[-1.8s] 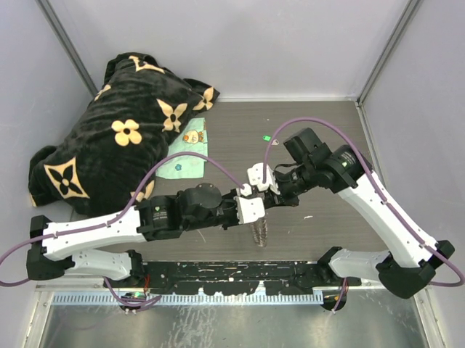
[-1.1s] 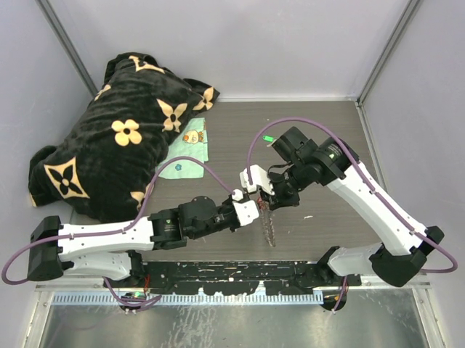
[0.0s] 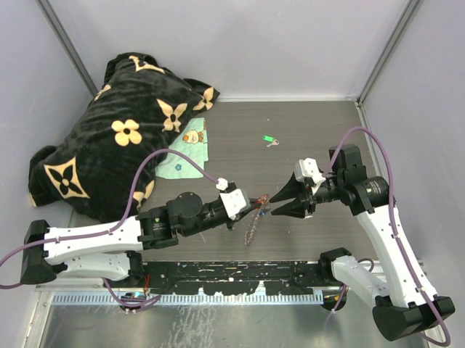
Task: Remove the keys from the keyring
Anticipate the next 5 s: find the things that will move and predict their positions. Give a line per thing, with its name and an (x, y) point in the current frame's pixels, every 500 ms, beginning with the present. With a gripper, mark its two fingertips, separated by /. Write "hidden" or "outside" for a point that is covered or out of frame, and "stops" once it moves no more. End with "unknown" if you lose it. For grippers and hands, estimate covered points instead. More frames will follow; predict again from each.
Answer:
large metal keyring with small rings and tagged keys: (255, 220) (261, 218) (266, 216) (260, 213) (267, 220) (276, 217) (275, 218) (276, 221) (277, 219) (270, 220) (270, 220)
robot's left gripper: (260, 202)/(261, 203) (265, 198)/(265, 199) (267, 199)/(268, 200) (265, 199)/(265, 200) (260, 199)/(261, 200) (263, 201)/(263, 202) (268, 203)/(269, 204) (271, 205)/(272, 206) (270, 205)/(271, 206) (266, 204)/(266, 205) (263, 201)/(263, 202)
robot's right gripper: (271, 211)/(269, 201) (270, 209)/(268, 200) (269, 205)/(269, 201) (271, 198)/(271, 198) (275, 202)/(275, 202) (280, 203)/(280, 203) (287, 203)/(287, 203) (283, 207)/(283, 207) (280, 207)/(280, 207) (276, 209)/(276, 207) (277, 208)/(276, 198)

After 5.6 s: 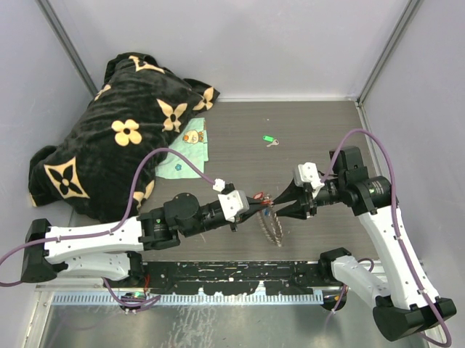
large metal keyring with small rings and tagged keys: (270, 220) (271, 218) (271, 216) (272, 214) (274, 217) (276, 222) (279, 224) (276, 223) (270, 228) (272, 230) (274, 232)
robot's left gripper: (267, 203)/(267, 204) (268, 202)/(268, 204) (268, 203)/(269, 204) (265, 199)/(266, 201) (268, 202)/(268, 203) (268, 201)/(269, 203) (269, 205)/(269, 206) (270, 206)/(271, 208) (272, 208)/(272, 209) (269, 214)/(269, 216) (264, 216)/(264, 217)
robot's right gripper: (273, 213)/(272, 203) (273, 208)/(271, 202) (272, 204)/(272, 204) (277, 198)/(277, 198) (282, 201)/(282, 201) (285, 206)/(285, 206) (285, 209)/(285, 209) (283, 212)/(283, 212) (281, 214)/(281, 214) (276, 218)/(276, 218) (271, 219)/(271, 219)

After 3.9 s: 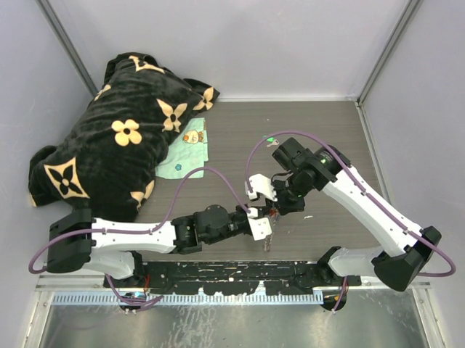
large metal keyring with small rings and tagged keys: (270, 228) (271, 230) (273, 232) (271, 232) (271, 230) (269, 231) (269, 237) (269, 234) (263, 233) (262, 228) (260, 222)
robot's left gripper: (272, 207)/(272, 208) (270, 213)/(271, 214) (264, 216)/(264, 218) (266, 215)/(266, 216) (265, 214)/(265, 215) (267, 214)/(267, 215) (262, 217)/(262, 218) (259, 217)/(259, 217) (261, 215)/(261, 216) (258, 207)/(259, 208) (264, 204)/(265, 206)
robot's right gripper: (281, 213)/(281, 213) (277, 218)/(277, 218) (271, 219)/(271, 219) (271, 220)/(271, 220) (269, 219)/(269, 219) (270, 220)/(270, 220) (271, 222)/(271, 222) (271, 221)/(271, 221) (271, 220)/(269, 212) (272, 223)/(270, 214) (269, 217)/(267, 208)

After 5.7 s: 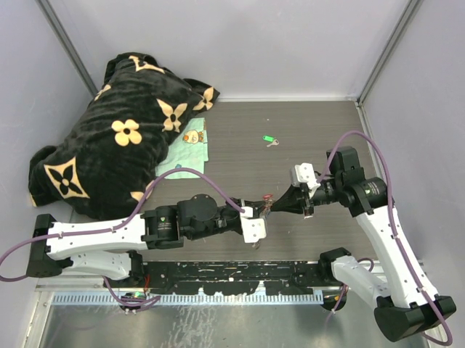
large metal keyring with small rings and tagged keys: (262, 221) (270, 224) (265, 225) (264, 224) (266, 224) (267, 224) (265, 226) (256, 232) (256, 235) (261, 235) (266, 229)
robot's left gripper: (266, 204)/(266, 206) (266, 202)/(266, 203) (266, 207)/(266, 208) (261, 212)/(261, 213) (253, 213)/(253, 214) stops
robot's right gripper: (271, 207)/(271, 207) (272, 207)/(272, 206) (269, 210)/(269, 210) (267, 211)/(267, 210) (265, 209)/(265, 209) (265, 209)/(265, 209) (266, 211)/(266, 211) (270, 219)/(266, 203) (263, 211)/(261, 201) (260, 214)/(258, 208) (265, 224)/(262, 216)

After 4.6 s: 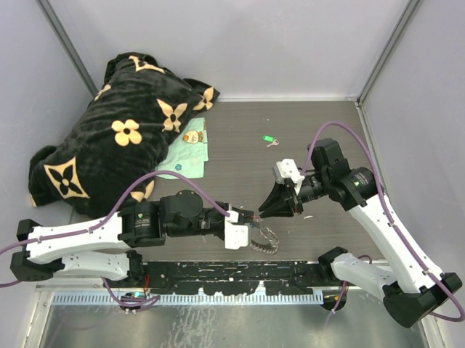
large metal keyring with small rings and tagged keys: (263, 235) (267, 227) (265, 226) (262, 233) (264, 235) (255, 219) (252, 223) (253, 221) (255, 217) (257, 220) (259, 221)
robot's left gripper: (254, 215)/(254, 216) (254, 215)/(254, 216) (253, 215)/(253, 216) (253, 215)/(253, 217) (253, 213)/(253, 214) (249, 205)/(249, 207) (248, 202)/(248, 204) stops
robot's right gripper: (260, 215)/(259, 210) (265, 223)/(261, 212) (263, 220)/(257, 203) (262, 226)/(255, 207) (263, 228)/(256, 212) (264, 227)/(260, 215) (260, 195)/(260, 194) (258, 202)/(257, 201) (258, 208)/(258, 207) (258, 205)/(257, 197) (256, 208)/(254, 199)

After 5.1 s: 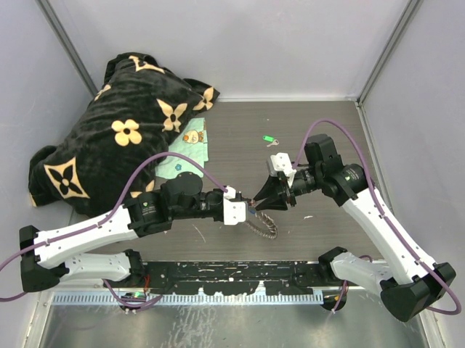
large metal keyring with small rings and tagged keys: (261, 221) (259, 220) (259, 219) (260, 220) (261, 221) (259, 219) (256, 218) (253, 219) (248, 222) (255, 220) (256, 221)
robot's right gripper: (255, 207)/(254, 200) (255, 208)/(253, 201) (256, 207)/(255, 203) (256, 209)/(254, 201) (254, 207)/(253, 201) (255, 205)/(254, 205) (258, 203)/(258, 203) (260, 202)/(260, 202) (263, 211)/(262, 205) (262, 209)/(258, 194) (254, 209)/(251, 199)

